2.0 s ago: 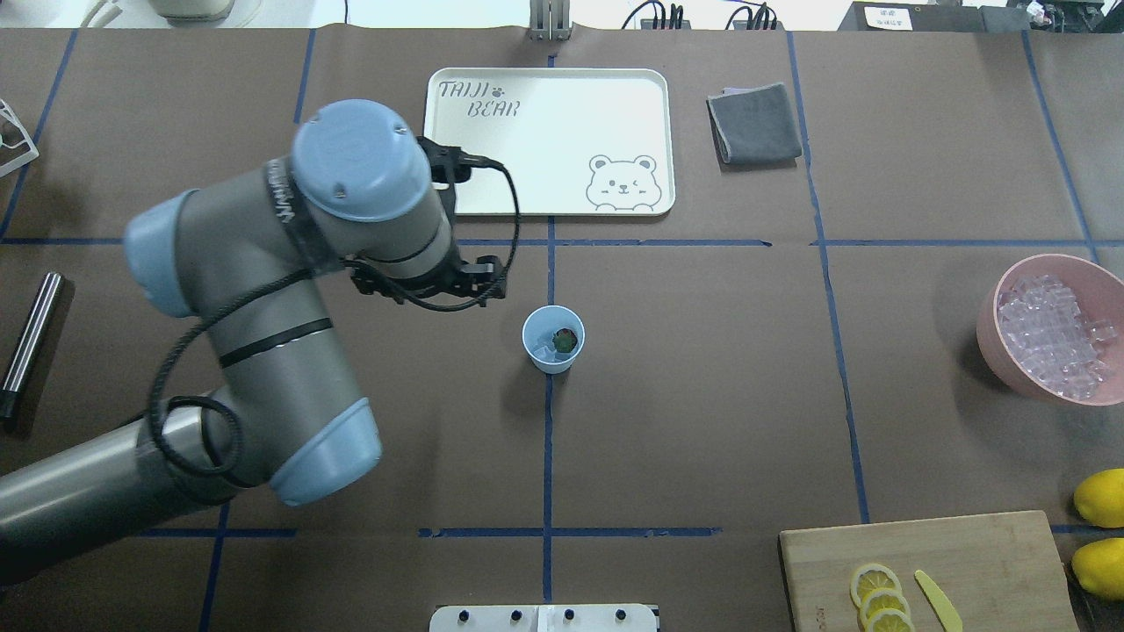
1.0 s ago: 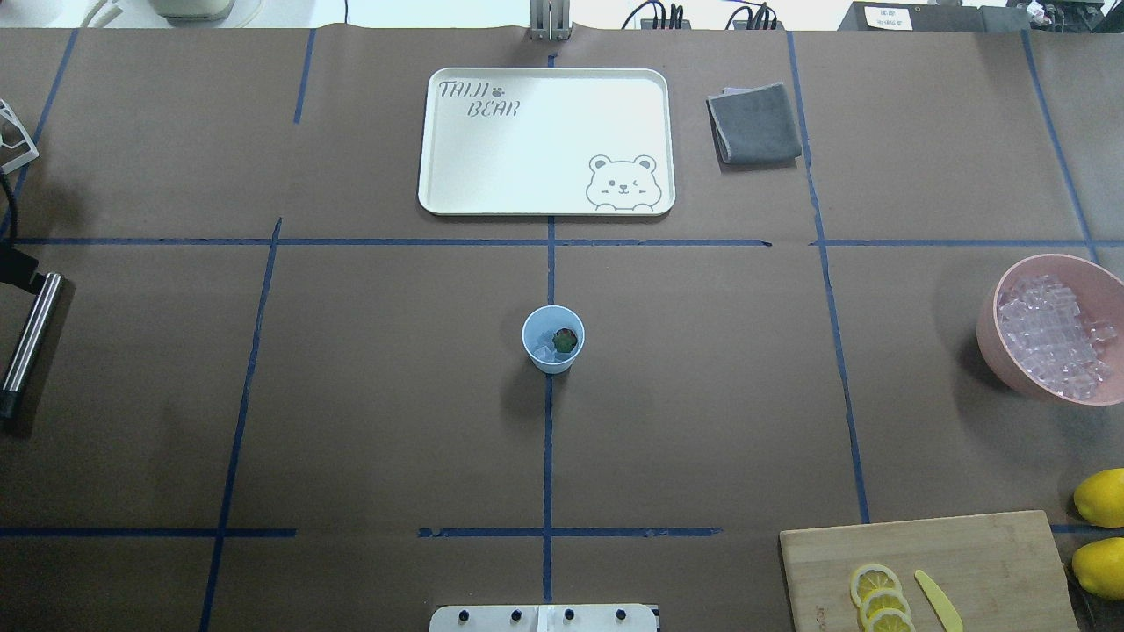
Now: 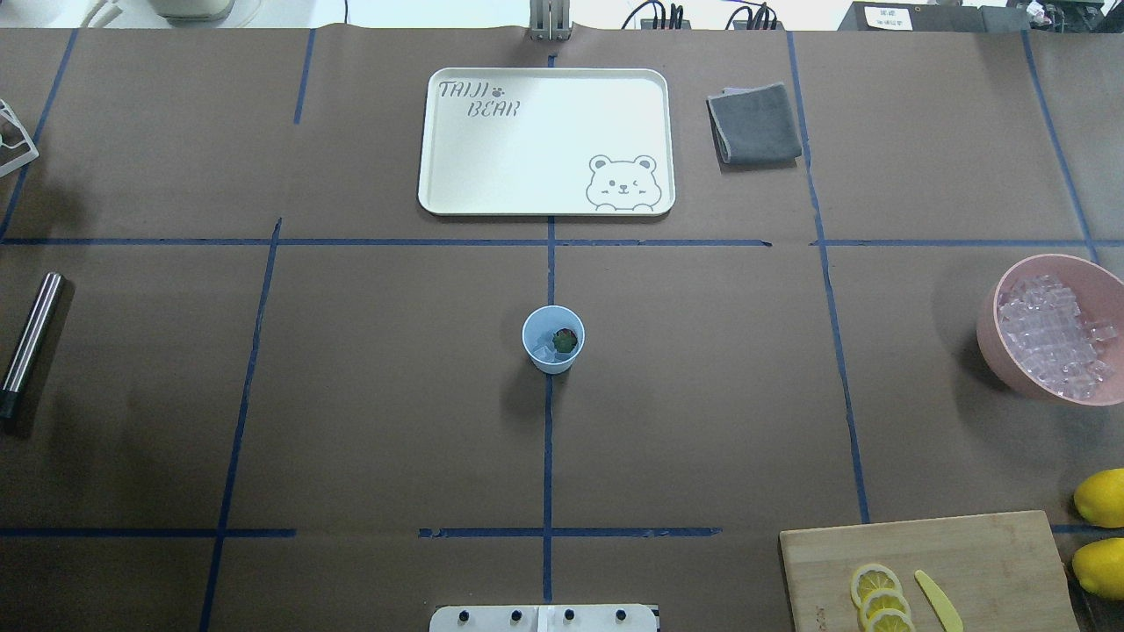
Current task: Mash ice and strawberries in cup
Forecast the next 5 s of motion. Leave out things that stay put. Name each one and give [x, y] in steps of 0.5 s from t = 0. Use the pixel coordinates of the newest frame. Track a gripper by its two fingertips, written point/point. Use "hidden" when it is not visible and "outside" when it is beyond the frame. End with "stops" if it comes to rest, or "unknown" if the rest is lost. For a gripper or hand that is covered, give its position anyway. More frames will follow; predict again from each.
steel muddler with black tip: [30, 344] [30, 344] [30, 344] [30, 344] [32, 344] [46, 330] [128, 297] [254, 260] [379, 222] [465, 199] [518, 248]
robot's left gripper: outside outside/[57, 292] [12, 294]/[73, 296] [19, 302]/[80, 304] [39, 305]/[74, 307] [58, 297]/[76, 298] [125, 228]/[140, 235] [289, 175]/[300, 185] [397, 158]/[406, 174] [480, 154]/[490, 179] [539, 233]/[551, 262]

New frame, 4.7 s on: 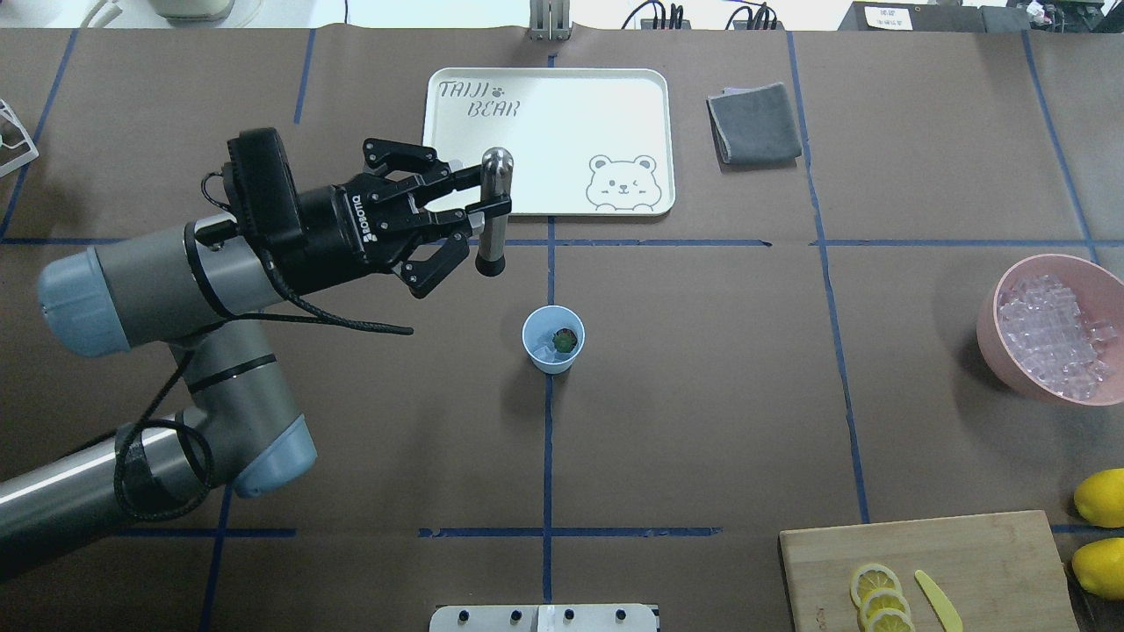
steel muddler with black tip: [494, 212] [539, 277] [562, 307] [567, 313] [566, 321] [562, 326] [567, 315] [573, 301] [588, 264] [579, 253] [549, 248]
robot's left gripper: [507, 176]/[518, 204] [556, 266]/[568, 295] [575, 272]/[588, 298] [579, 285]/[591, 310] [575, 297]/[587, 320] [570, 302]/[582, 325] [577, 303]/[589, 325] [587, 280]/[600, 303] [599, 241]/[614, 266] [596, 228]/[611, 252] [550, 223]/[566, 242]

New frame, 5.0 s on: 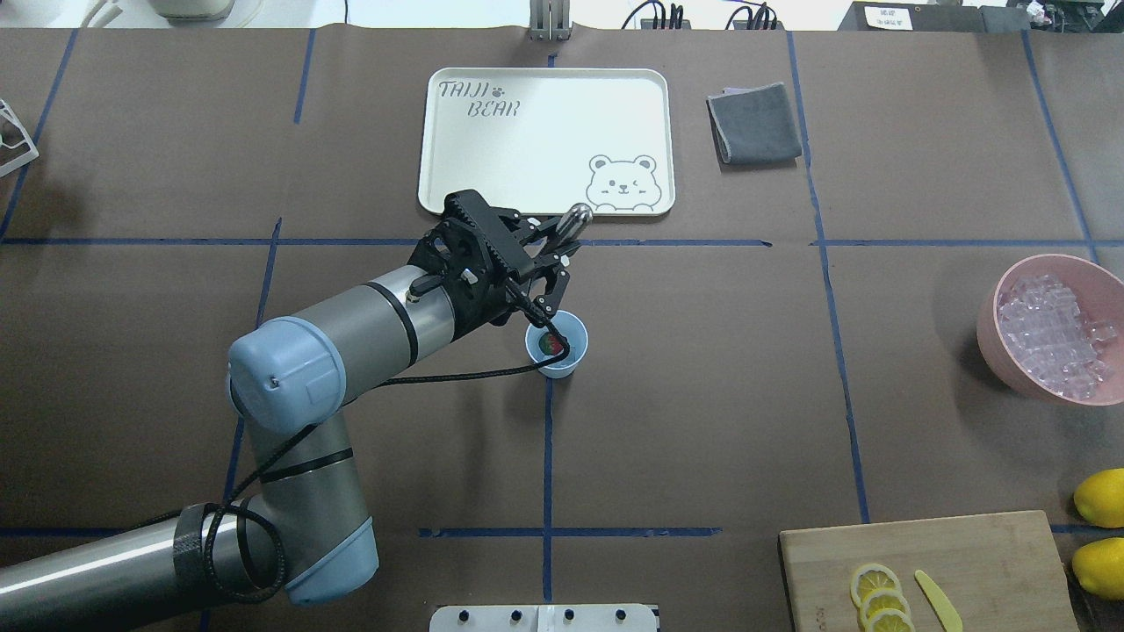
steel muddler with black tip: [548, 248] [468, 251] [361, 243] [153, 225] [43, 223] [28, 260] [13, 297] [0, 332] [3, 340] stops
robot's left gripper: [549, 222]/[565, 242] [473, 228]/[487, 246] [349, 219]/[364, 237] [187, 185]/[206, 202] [47, 196]/[71, 205] [10, 250]/[34, 254] outside/[22, 286] [0, 292]/[23, 294] [4, 301]/[33, 305] outside/[65, 302] outside

